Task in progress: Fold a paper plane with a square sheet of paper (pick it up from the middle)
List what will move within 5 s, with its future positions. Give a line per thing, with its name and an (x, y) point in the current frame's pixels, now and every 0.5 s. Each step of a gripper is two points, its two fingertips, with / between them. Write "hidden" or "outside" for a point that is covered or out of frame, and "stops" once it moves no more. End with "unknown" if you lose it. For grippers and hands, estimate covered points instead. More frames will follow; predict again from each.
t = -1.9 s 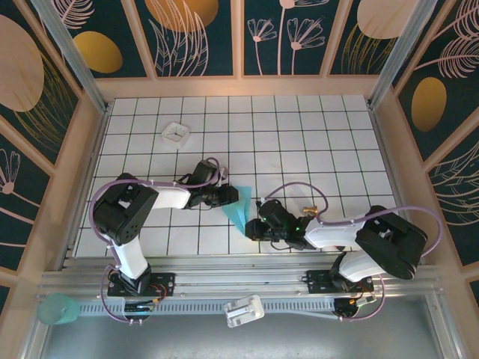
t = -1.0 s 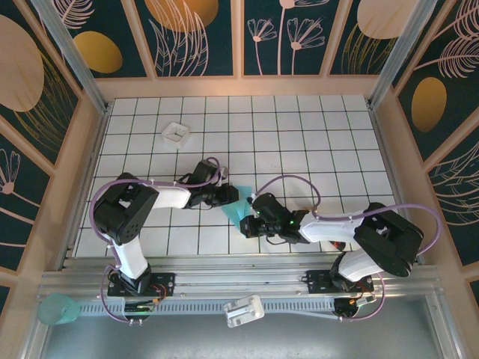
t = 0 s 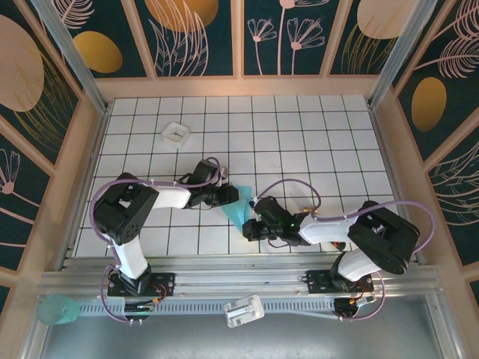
robot's right gripper: (244, 230)/(244, 230) (243, 231)/(244, 231) (243, 233)/(243, 233) (243, 236)/(244, 236) (245, 241)/(245, 241) (242, 229)/(242, 229) (239, 225)/(239, 225) (241, 228)/(241, 228) (241, 229)/(241, 229) (243, 235)/(243, 235) (242, 228)/(242, 228)

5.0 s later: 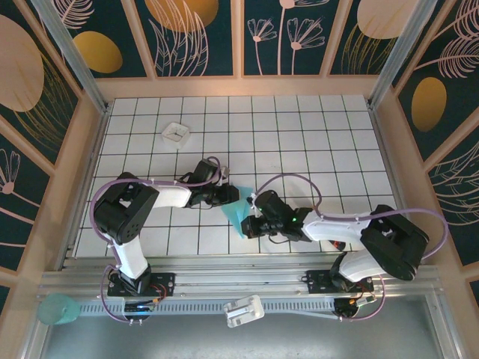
robot's left gripper: (234, 198)/(238, 197) (234, 198)/(238, 197) (234, 198)/(240, 196) (234, 195)/(242, 193) (232, 200)/(237, 198) (238, 209)/(241, 208) stops
robot's right gripper: (242, 228)/(242, 228) (237, 221)/(237, 221) (241, 222)/(241, 222) (242, 223)/(242, 223) (243, 223)/(243, 223) (243, 223)/(243, 223) (243, 224)/(243, 224) (241, 226)/(241, 226) (243, 232)/(243, 232) (248, 240)/(248, 240) (246, 234)/(246, 234)

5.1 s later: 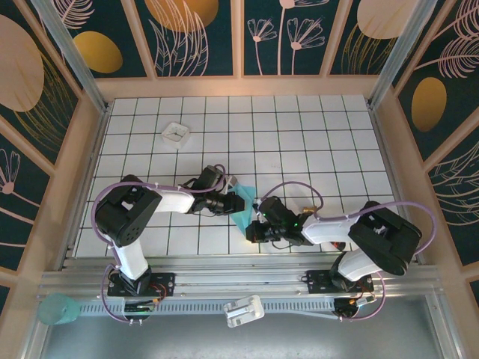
robot's left gripper: (241, 209)/(245, 208) (240, 208)/(245, 206) (244, 220)/(245, 220) (246, 225)/(247, 225) (246, 225)/(246, 225) (247, 223)/(247, 223) (246, 215)/(247, 214) (248, 207)/(249, 207) (246, 191)/(247, 191) (247, 180)/(248, 179) (233, 167)/(237, 165)

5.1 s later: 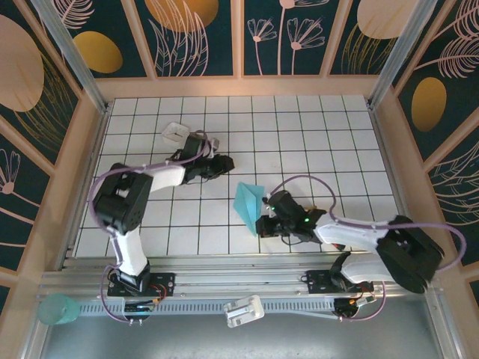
light blue paper: (249, 206) (249, 206) (250, 205) (251, 205) (251, 205) (251, 205) (251, 205) (251, 205) (275, 186) (287, 177) (267, 197)
robot's left gripper: (229, 169)/(234, 166) (240, 196)/(242, 195) (245, 198)/(246, 198) (246, 197)/(248, 196) (246, 197)/(248, 196) (246, 197)/(248, 196) (246, 197)/(248, 196) (246, 196)/(249, 195) (218, 161)/(224, 158) (197, 165)/(203, 160) (192, 166)/(199, 161)
robot's right gripper: (257, 228)/(257, 228) (264, 207)/(267, 208) (263, 206)/(265, 207) (258, 202)/(262, 204) (252, 205)/(257, 205) (254, 206)/(259, 207) (254, 207)/(259, 207) (255, 208)/(255, 208) (277, 181)/(277, 181) (282, 185)/(282, 185) (250, 206)/(254, 204)

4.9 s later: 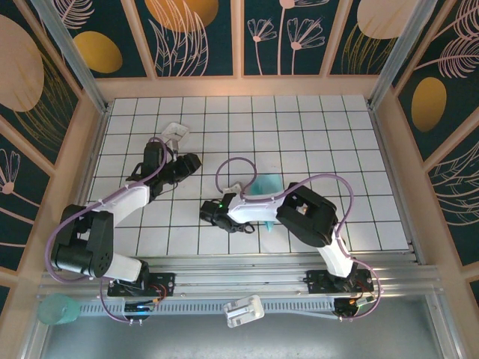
light blue paper: (267, 197) (264, 196) (263, 196) (258, 191) (255, 191) (254, 191) (254, 192) (253, 194) (253, 197) stops
robot's left gripper: (193, 166)/(200, 161) (208, 183)/(213, 179) (251, 197)/(253, 196) (245, 188)/(248, 187) (239, 185)/(241, 184) (245, 191)/(246, 190) (249, 201)/(249, 201) (246, 203)/(246, 203) (245, 208)/(245, 208) (245, 208)/(245, 208) (236, 208)/(242, 209)
robot's right gripper: (256, 205)/(258, 204) (243, 197)/(249, 196) (267, 207)/(267, 207) (258, 209)/(258, 209) (247, 206)/(247, 206) (272, 192)/(277, 194) (279, 186)/(292, 191) (271, 192)/(282, 196) (266, 201)/(273, 205) (265, 203)/(267, 204) (261, 203)/(261, 203)

